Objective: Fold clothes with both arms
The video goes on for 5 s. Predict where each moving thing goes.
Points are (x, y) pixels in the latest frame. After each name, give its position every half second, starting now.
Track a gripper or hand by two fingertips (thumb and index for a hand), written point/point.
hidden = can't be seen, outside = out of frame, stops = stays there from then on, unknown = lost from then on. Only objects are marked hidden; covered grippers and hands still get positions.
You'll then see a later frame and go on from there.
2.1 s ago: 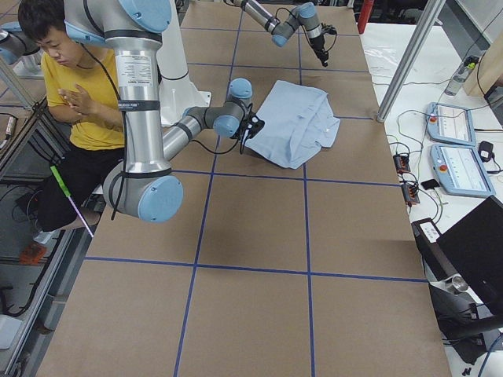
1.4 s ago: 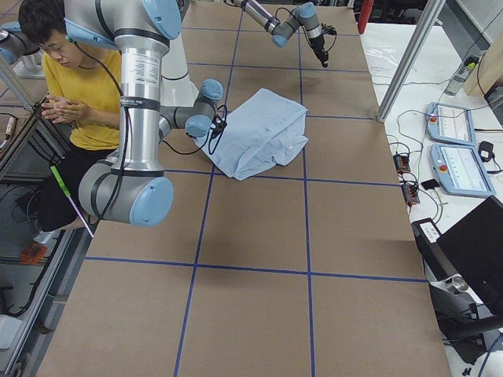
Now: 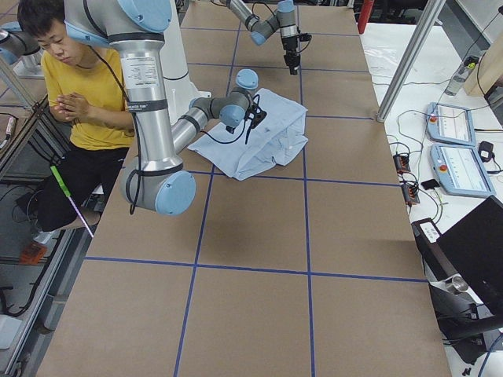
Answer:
light blue shirt: (255, 135) (255, 135) (255, 135) (255, 135) (255, 135) (257, 134) (258, 134) (260, 133) (267, 129) (277, 123) (285, 119)
hand on the left: (63, 97)/(58, 100) (63, 103)/(69, 113) (66, 115)/(77, 130) (74, 139)/(80, 153) (83, 164)/(84, 176) (84, 168)/(86, 179) (85, 169)/(86, 178) (85, 169)/(87, 176) (84, 169)/(86, 176) (82, 169)/(85, 177) (76, 160)/(79, 168)
hand on the right: (72, 94)/(58, 97) (67, 99)/(53, 105) (66, 111)/(54, 119) (76, 135)/(66, 145) (85, 160)/(79, 171) (87, 166)/(83, 176) (88, 167)/(86, 176) (88, 169)/(89, 177) (88, 170)/(88, 177) (87, 171)/(87, 177) (81, 161)/(78, 168)
robot's left gripper: (294, 75)/(297, 75) (270, 85)/(275, 86) (265, 88)/(271, 89) (261, 88)/(268, 90) (255, 90)/(262, 92) (254, 93)/(260, 95) (257, 95)/(262, 96) (265, 93)/(265, 93) (287, 89)/(287, 89) (311, 89)/(311, 89) (326, 91)/(326, 91)
robot's right gripper: (244, 121)/(231, 133) (276, 124)/(263, 136) (291, 126)/(278, 138) (292, 126)/(279, 138) (293, 127)/(280, 139) (294, 131)/(281, 143) (293, 133)/(280, 145) (292, 133)/(280, 145) (291, 133)/(279, 145) (292, 133)/(280, 145) (296, 136)/(284, 148)

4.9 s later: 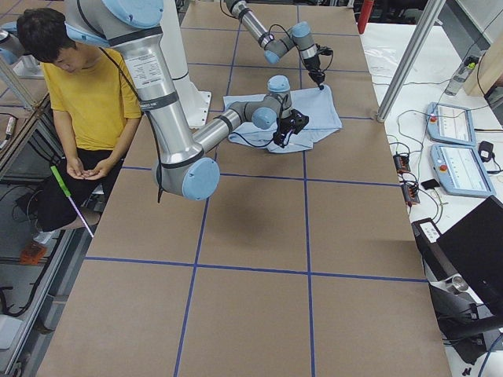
hand on the left: (81, 170)/(84, 177) (62, 131)/(64, 140) (53, 117)/(54, 126) (50, 117)/(50, 127) (46, 118)/(46, 128) (51, 118)/(49, 129) (61, 119)/(57, 131) (71, 130)/(67, 141) (78, 160)/(80, 168) (82, 170)/(85, 177) (83, 170)/(85, 177)
hand on the right: (86, 171)/(86, 177) (63, 132)/(56, 140) (52, 117)/(44, 126) (50, 117)/(43, 126) (48, 116)/(41, 126) (49, 120)/(43, 130) (54, 127)/(47, 137) (62, 139)/(56, 149) (79, 162)/(78, 169) (87, 171)/(87, 177) (88, 172)/(89, 178)
robot's left gripper: (322, 90)/(322, 90) (334, 95)/(334, 95) (339, 92)/(341, 93) (327, 82)/(334, 83) (315, 76)/(320, 77) (312, 75)/(317, 77) stops
robot's right gripper: (295, 135)/(283, 147) (296, 136)/(284, 149) (295, 134)/(283, 146) (286, 122)/(277, 136) (274, 113)/(273, 127) (273, 104)/(272, 117) (267, 112)/(270, 122) (262, 120)/(266, 128) (257, 132)/(262, 140) (254, 135)/(259, 143) (252, 122)/(249, 133)

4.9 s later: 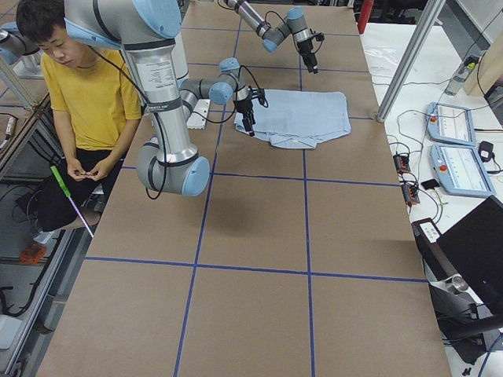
robot's left gripper: (311, 73)/(316, 75) (312, 73)/(316, 74) (312, 72)/(316, 73) (311, 72)/(316, 73) (310, 72)/(315, 74) (310, 73)/(314, 74) (309, 73)/(314, 74) (309, 73)/(314, 74) (289, 75)/(294, 74) (253, 81)/(260, 78) (241, 85)/(249, 84)
robot's right gripper: (254, 126)/(254, 137) (249, 113)/(241, 124) (247, 114)/(235, 123) (245, 117)/(233, 126) (244, 121)/(232, 128) (243, 123)/(232, 130) (241, 124)/(234, 128) (238, 124)/(238, 124) (238, 119)/(238, 119) stops

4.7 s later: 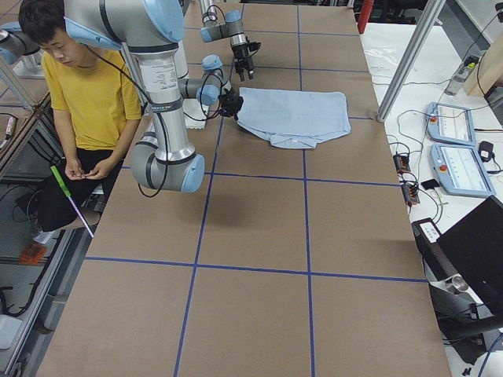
light blue shirt: (293, 117) (293, 117) (293, 117) (293, 117) (293, 117) (293, 117) (290, 116) (285, 115) (282, 115) (285, 116) (291, 117)
robot's left gripper: (245, 82)/(252, 81) (241, 86)/(248, 86) (238, 89)/(245, 89) (241, 90)/(246, 91) (241, 91)/(246, 91) (243, 91)/(243, 91) (239, 87)/(239, 87) (231, 82)/(231, 82) (231, 76)/(231, 76) (247, 72)/(247, 72) (277, 74)/(277, 74)
robot's right gripper: (237, 120)/(237, 120) (237, 120)/(237, 120) (236, 120)/(236, 120) (236, 120)/(236, 120) (236, 120)/(236, 120) (237, 119)/(237, 120) (234, 117)/(234, 117) (227, 110)/(227, 110) (229, 105)/(229, 106) (247, 101)/(247, 101) (274, 104)/(274, 105)

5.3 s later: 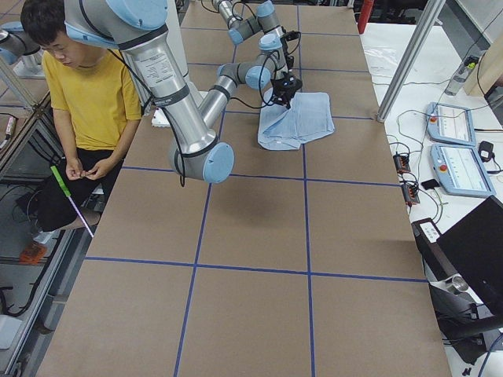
light blue shirt: (294, 117) (297, 116) (299, 116) (301, 116) stops
robot's left gripper: (292, 79)/(292, 79) (306, 82)/(306, 82) (315, 86)/(315, 86) (317, 87)/(318, 87) (320, 89)/(320, 89) (320, 91)/(321, 91) (322, 89)/(322, 89) (322, 85)/(322, 85) (314, 78)/(322, 79) (310, 64)/(315, 66) (312, 37)/(312, 41)
robot's right gripper: (289, 109)/(289, 109) (310, 116)/(310, 116) (319, 121)/(319, 121) (324, 122)/(324, 122) (326, 125)/(326, 125) (326, 127)/(326, 127) (332, 122)/(325, 127) (337, 124)/(325, 137) (339, 131)/(326, 144) (340, 147)/(330, 161) (339, 175)/(334, 194)

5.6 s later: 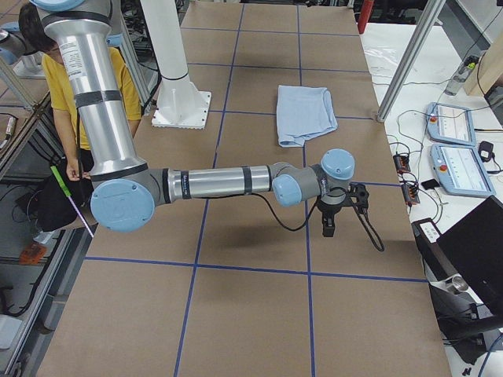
robot's left gripper: (312, 1)/(309, 8) outside outside outside outside outside outside outside outside stops
robot's right gripper: (324, 209)/(326, 233) (298, 215)/(303, 239) (287, 216)/(292, 241) (287, 216)/(291, 241) (288, 214)/(291, 239) (292, 207)/(295, 232) (295, 202)/(299, 227) (295, 202)/(300, 226) (297, 198)/(302, 223) stops

